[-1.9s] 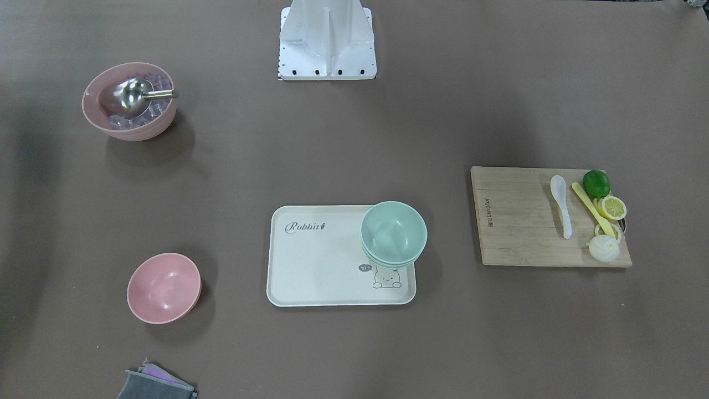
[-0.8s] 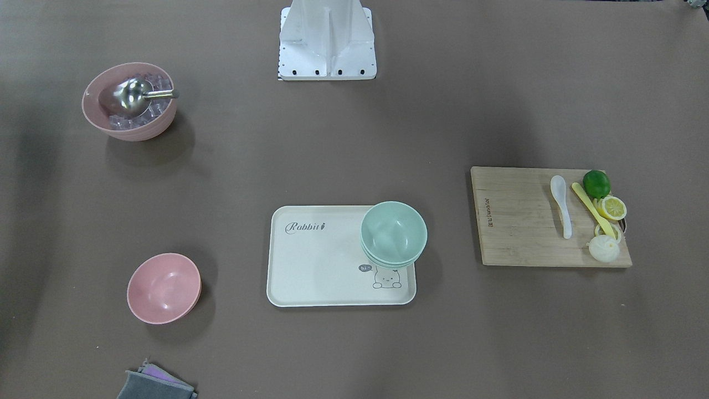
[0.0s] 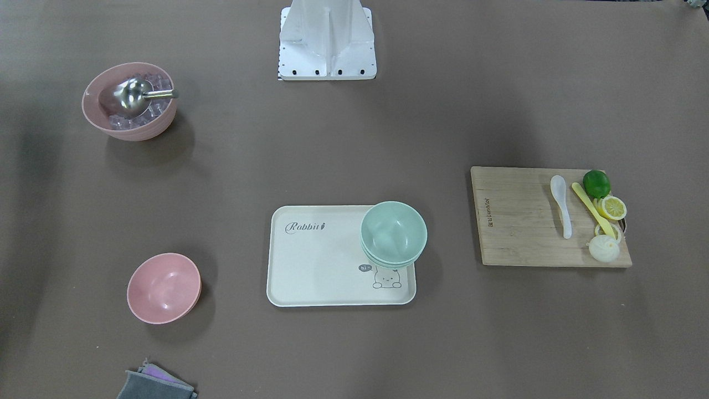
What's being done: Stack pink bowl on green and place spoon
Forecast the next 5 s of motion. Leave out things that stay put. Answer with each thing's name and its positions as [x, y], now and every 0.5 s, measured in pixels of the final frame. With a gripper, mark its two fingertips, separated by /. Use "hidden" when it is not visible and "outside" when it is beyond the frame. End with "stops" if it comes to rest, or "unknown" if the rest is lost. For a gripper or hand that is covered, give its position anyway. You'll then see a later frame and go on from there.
robot's left gripper: outside outside outside outside outside outside/[704, 205] outside/[689, 214] outside/[684, 215] outside/[683, 214] outside/[683, 214] outside/[667, 218]
robot's right gripper: outside outside outside outside [3, 236]/outside [92, 265]/[47, 270] [136, 285]/[95, 292] [159, 282]/[123, 287] [149, 284]/[128, 287] [139, 285]/[133, 285] [145, 289]/[143, 289]

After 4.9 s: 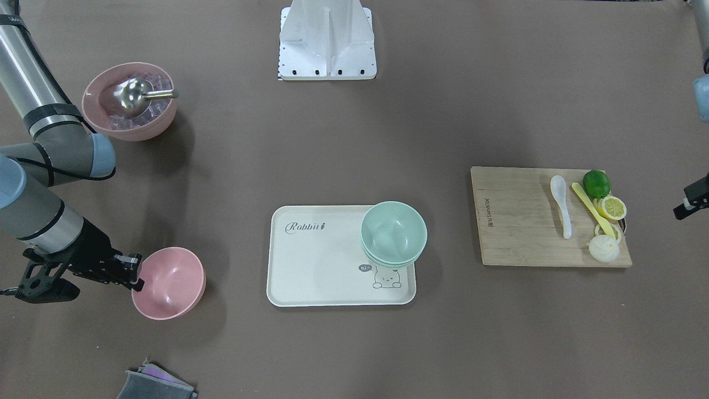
small pink bowl: [168, 283] [188, 276] [208, 270] [227, 264] [231, 263] [235, 262] [239, 260] [243, 258] [246, 255] [261, 250] [303, 238]
robot's left gripper: outside/[677, 216] [657, 221]/[617, 217] [620, 214]/[581, 212] [601, 209]/[566, 207] [584, 211]/[553, 208] [578, 212]/[549, 210] [576, 214]/[553, 213] [573, 216]/[555, 215] [567, 217]/[554, 216] stops
robot's right gripper: [141, 287]/[139, 288] [162, 289]/[160, 289] [186, 280]/[184, 280] [198, 270]/[197, 270] [206, 267]/[204, 268] [209, 267]/[207, 267] [210, 267]/[208, 267] [210, 267]/[208, 267] [211, 266]/[209, 266] [224, 258]/[222, 259] [257, 242]/[255, 242]

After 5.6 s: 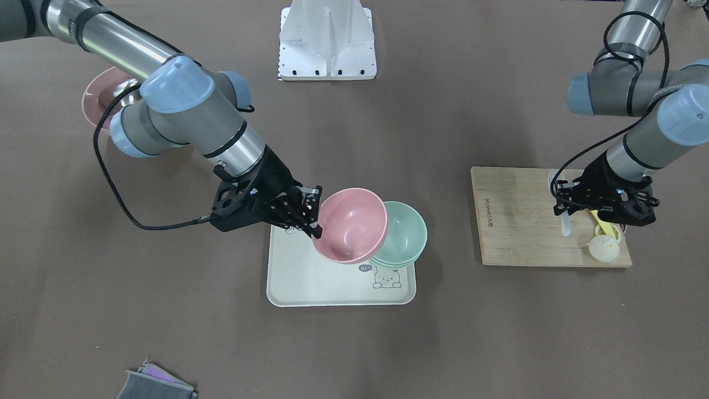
small pink bowl: [350, 225] [373, 223] [394, 221] [395, 222] [396, 224] [397, 224] [396, 227] stops
white spoon: [559, 198] [559, 199] [559, 199] [559, 199] [558, 199] [558, 200] [558, 200] [557, 200] [523, 203] [472, 207] [421, 212]
robot's left gripper: [562, 213]/[555, 212] [562, 214]/[555, 213] [562, 214]/[555, 213] [562, 214]/[555, 213] [561, 214]/[554, 213] [561, 215]/[555, 214] [562, 215]/[555, 214] [562, 215]/[555, 214] [554, 218]/[547, 217] [489, 222]/[481, 221] [423, 225]/[415, 224]
robot's right gripper: [319, 236]/[317, 237] [357, 233]/[355, 234] [364, 230]/[362, 231] [364, 230]/[362, 231] [366, 233]/[364, 233] [368, 232]/[366, 233] [368, 232]/[366, 233] [380, 229]/[360, 233] [388, 224]/[348, 231] [357, 234]/[318, 241] [294, 245]/[255, 252]

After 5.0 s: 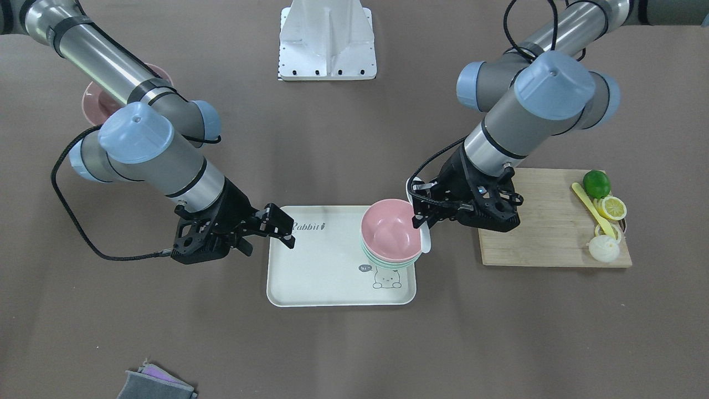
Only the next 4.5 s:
white spoon: [419, 212] [411, 222] [404, 232] [397, 243] stops
robot's left gripper: [422, 226]/[414, 225] [410, 236]/[403, 234] [418, 233]/[385, 225] [496, 237]/[454, 230] [627, 237]/[580, 234] outside/[678, 207] outside outside outside outside
robot's right gripper: [293, 245]/[254, 253] [283, 247]/[245, 254] [280, 247]/[242, 255] [192, 257]/[152, 259] outside outside outside outside outside outside

